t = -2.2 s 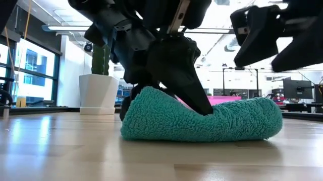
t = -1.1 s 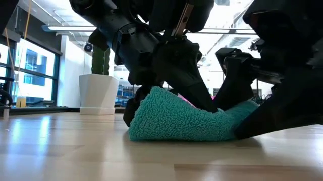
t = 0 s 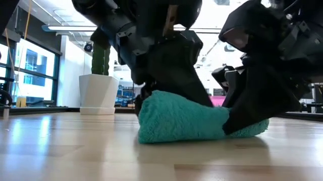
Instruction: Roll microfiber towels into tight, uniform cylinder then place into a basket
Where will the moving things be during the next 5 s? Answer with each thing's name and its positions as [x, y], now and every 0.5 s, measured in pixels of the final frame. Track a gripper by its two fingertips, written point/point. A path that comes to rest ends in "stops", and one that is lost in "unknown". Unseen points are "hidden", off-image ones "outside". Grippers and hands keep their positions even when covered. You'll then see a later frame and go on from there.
teal microfiber towel: [200, 120] [197, 105] [194, 91] [191, 84] [190, 89] [189, 95] [189, 101] [191, 106] [192, 109] stops
robot's left gripper: [205, 115]/[214, 101] [144, 90]/[146, 86] [140, 21]/[142, 12] [131, 7]/outside [130, 16]/[131, 8] [131, 15]/[132, 6] [131, 15]/[132, 6] [130, 15]/[131, 6] [77, 13]/outside outside outside
robot's right gripper: [233, 148]/[231, 147] [243, 111]/[243, 111] [201, 71]/[201, 71] [197, 88]/[197, 88] [190, 88]/[190, 88] [193, 93]/[193, 93] [193, 100]/[193, 100] [192, 89]/[193, 88] [191, 59]/[190, 64] [210, 21]/[199, 33] outside

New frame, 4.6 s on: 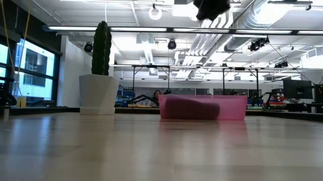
yellow microfiber towel: hidden hidden [5, 118] [62, 119] [108, 120] [125, 118] [123, 118] stops
robot's left gripper: outside outside outside [112, 123]/[111, 121] [145, 117]/[148, 116] [152, 111]/[154, 110] [148, 25]/[147, 15] [117, 43]/[113, 38] [63, 50]/[59, 42] outside outside
robot's right gripper: [212, 7]/[199, 22] outside outside outside outside outside outside outside outside/[166, 8] [160, 85]/[148, 79] [168, 120]/[151, 107]

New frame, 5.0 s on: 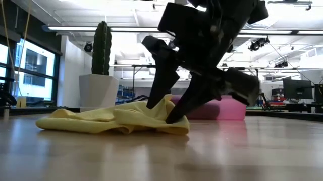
yellow microfiber towel: [121, 118] [118, 118] [114, 117] [113, 117] [117, 117] [120, 117] [122, 115] [122, 115] [122, 114] [132, 99] [141, 84]
robot's left gripper: outside outside outside outside outside outside outside outside outside outside [133, 15]/[137, 8]
robot's right gripper: [168, 120]/[151, 107] [160, 115]/[147, 102] [147, 103]/[146, 102] [140, 97]/[139, 96] [137, 74]/[137, 74] [149, 92]/[148, 92] [139, 92]/[139, 90] [140, 94]/[139, 92] [142, 91]/[142, 91] [151, 6]/[151, 6] [152, 7]/[152, 7]

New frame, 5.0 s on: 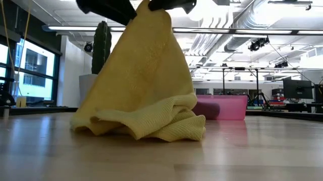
yellow microfiber towel: [141, 84] [143, 74] [143, 68] [141, 66] [141, 56] [135, 55] [127, 59] [128, 68] [130, 79] [132, 89] [132, 96]
robot's left gripper: [133, 15]/[137, 8] [124, 51]/[127, 48] [95, 61]/[94, 58] [89, 54]/[87, 50] [91, 34]/[91, 33] outside outside [110, 0]/[110, 0] [83, 30]/[83, 30] [5, 75]/[5, 76] [5, 59]/[5, 59]
robot's right gripper: [152, 7]/[152, 7] outside outside outside outside outside outside outside [203, 20]/[203, 20] [232, 52]/[232, 52] [236, 46]/[236, 46]

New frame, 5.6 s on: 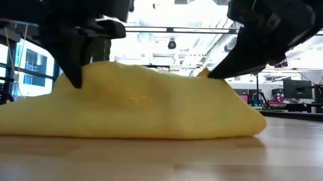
yellow microfiber towel: [131, 106] [126, 116] [126, 117] [134, 118] [136, 118] [137, 118] stops
robot's left gripper: [81, 78]/[80, 78] [78, 101]/[78, 101] [67, 103]/[67, 103] [95, 103]/[95, 103] [84, 99]/[84, 99] [108, 98]/[108, 98] [106, 100]/[106, 100] [108, 100]/[108, 100] [104, 101]/[104, 101] [89, 97]/[86, 99] [80, 93]/[77, 95]
robot's right gripper: [208, 75]/[208, 75] [208, 91]/[208, 91] [207, 98]/[207, 98] [203, 97]/[203, 97] [201, 94]/[201, 94] [200, 96]/[200, 96] [203, 99]/[204, 99] [198, 93]/[200, 94] [200, 121]/[201, 119] stops

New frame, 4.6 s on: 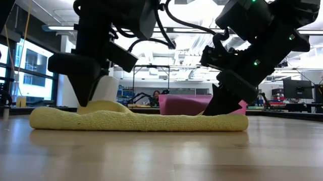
yellow microfiber towel: [138, 120] [138, 120] [133, 121] [127, 123] [129, 123] [133, 122] [136, 121] [169, 121] [186, 121] stops
robot's left gripper: [88, 95]/[85, 98] [84, 95]/[79, 97] [78, 114]/[72, 116] [84, 98]/[79, 97] [91, 11]/outside outside outside outside outside outside outside
robot's right gripper: [200, 121]/[201, 119] [200, 121]/[201, 120] [201, 122]/[202, 120] [197, 115]/[198, 113] [168, 91]/[165, 89] [145, 95]/[141, 94] [142, 123]/[138, 121] [166, 126]/[172, 127] [176, 106]/[170, 104] [191, 125]/[184, 123] [166, 114]/[169, 117]

